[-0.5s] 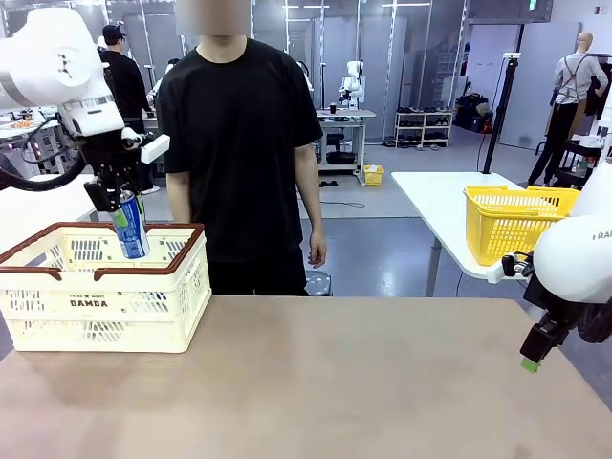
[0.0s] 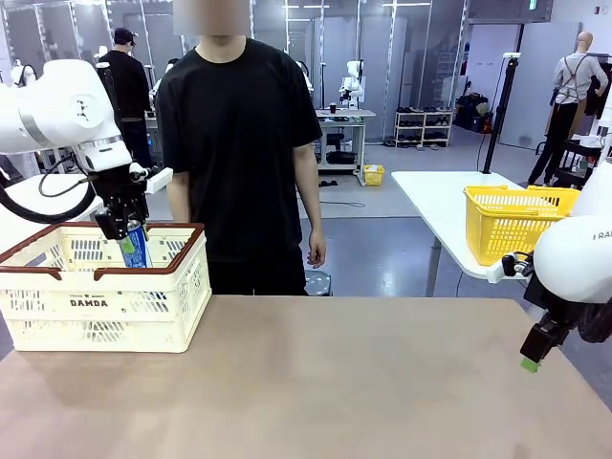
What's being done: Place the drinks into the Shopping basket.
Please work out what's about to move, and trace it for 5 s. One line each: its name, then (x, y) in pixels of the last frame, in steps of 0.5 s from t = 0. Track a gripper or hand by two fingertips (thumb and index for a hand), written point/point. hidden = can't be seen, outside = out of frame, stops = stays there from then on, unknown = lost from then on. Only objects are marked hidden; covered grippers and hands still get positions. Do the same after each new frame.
blue drink can: (137, 255) (140, 270) (144, 286) (148, 301) (148, 306) stops
hand on the left: outside outside outside outside outside outside outside outside outside (237, 277)/(230, 281) (262, 266)/(255, 270)
hand on the right: (311, 260)/(315, 268) (311, 260)/(315, 268) (311, 260)/(315, 268) (311, 260)/(316, 268) (310, 261)/(315, 268) (309, 260)/(314, 268) (309, 259)/(313, 266) (309, 257)/(312, 264) (317, 253)/(319, 260) (329, 246)/(331, 251) (339, 237)/(341, 242)
robot's left gripper: (129, 248)/(143, 237) (142, 272)/(154, 262) (139, 283)/(151, 273) (140, 296)/(152, 286) (138, 300)/(149, 290) (136, 302)/(148, 292) (133, 301)/(150, 286) (129, 292)/(148, 276) (121, 267)/(141, 251) (118, 259)/(138, 242) (118, 259)/(138, 242)

